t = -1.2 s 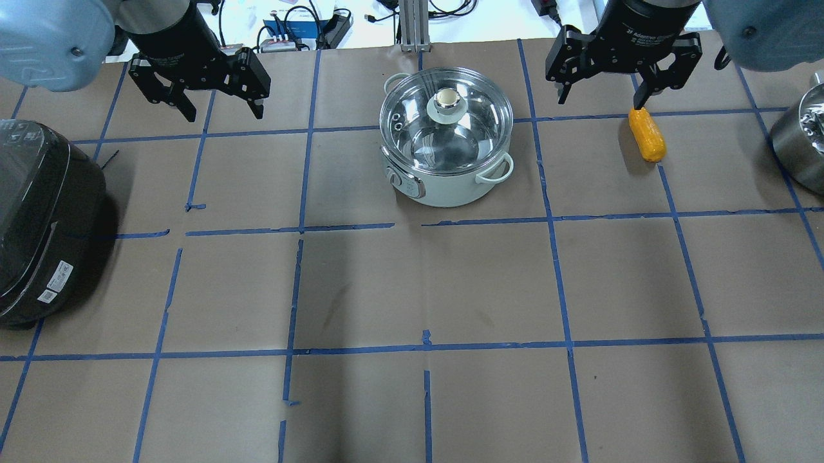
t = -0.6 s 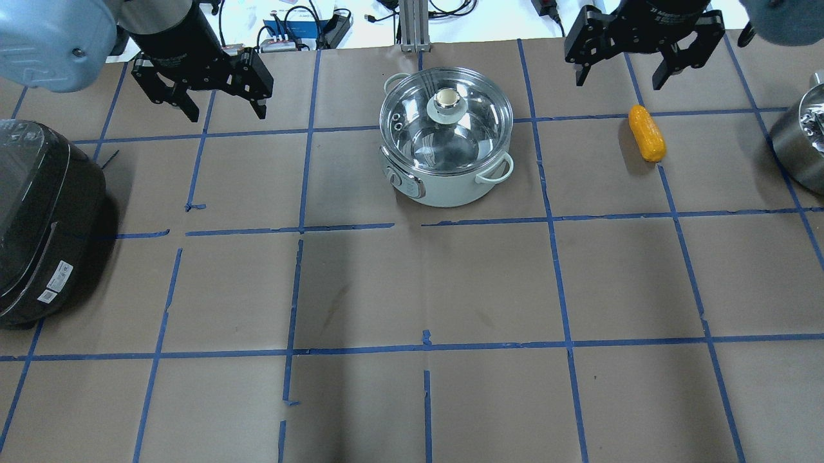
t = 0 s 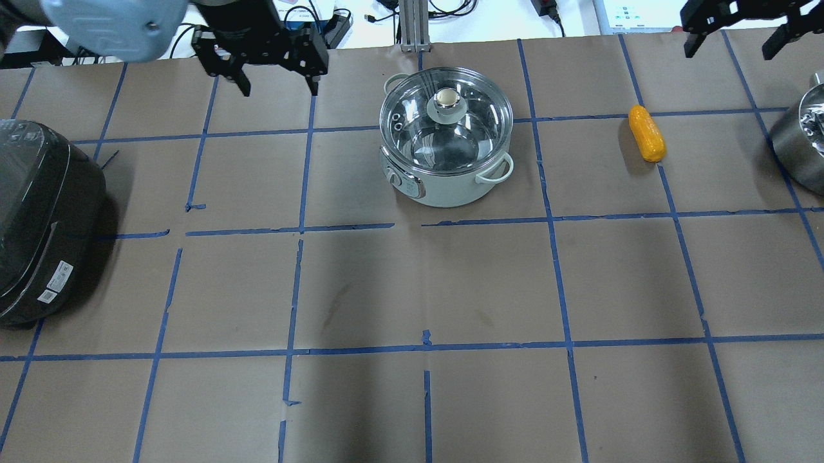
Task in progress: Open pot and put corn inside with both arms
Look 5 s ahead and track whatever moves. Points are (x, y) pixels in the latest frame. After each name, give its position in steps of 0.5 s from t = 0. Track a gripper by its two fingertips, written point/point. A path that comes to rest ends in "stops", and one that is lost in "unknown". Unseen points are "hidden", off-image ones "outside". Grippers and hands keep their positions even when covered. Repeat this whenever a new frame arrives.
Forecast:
glass pot lid: (447, 120) (447, 120) (447, 120) (447, 120) (441, 118) (400, 103) (309, 103) (254, 128) (247, 152) (249, 162) (249, 162)
yellow corn cob: (646, 134) (646, 134) (646, 134) (646, 134) (646, 134) (643, 123) (583, 102) (484, 105) (445, 123) (439, 134) (439, 138)
robot's left gripper: (249, 92)/(311, 91) (384, 70)/(440, 66) (415, 85)/(467, 83) (418, 97)/(467, 96) (430, 99)/(456, 98) (389, 73)/(418, 73) (281, 72)/(307, 73) (237, 109)/(259, 111) (227, 135)/(248, 136) (220, 141)/(259, 143) (227, 121)/(276, 123)
robot's right gripper: (686, 53)/(758, 55) (716, 58)/(779, 51) (667, 84)/(714, 79) (632, 118)/(670, 115) (629, 135)/(664, 133) (635, 134)/(653, 134) (573, 92)/(593, 89) (468, 107)/(488, 103) (431, 121)/(450, 117) (431, 138)/(449, 134) (422, 129)/(462, 121)

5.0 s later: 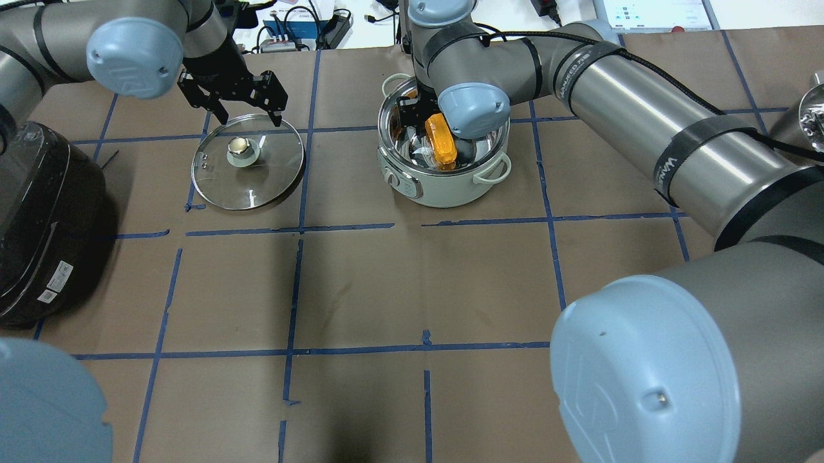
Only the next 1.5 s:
robot's left gripper: (228, 122)/(276, 124) (214, 110)/(273, 114) (214, 122)/(275, 128) (201, 139)/(263, 144)
robot's right gripper: (422, 131)/(461, 124) (469, 100)/(524, 93) (524, 123)/(587, 119) (530, 119)/(596, 117)

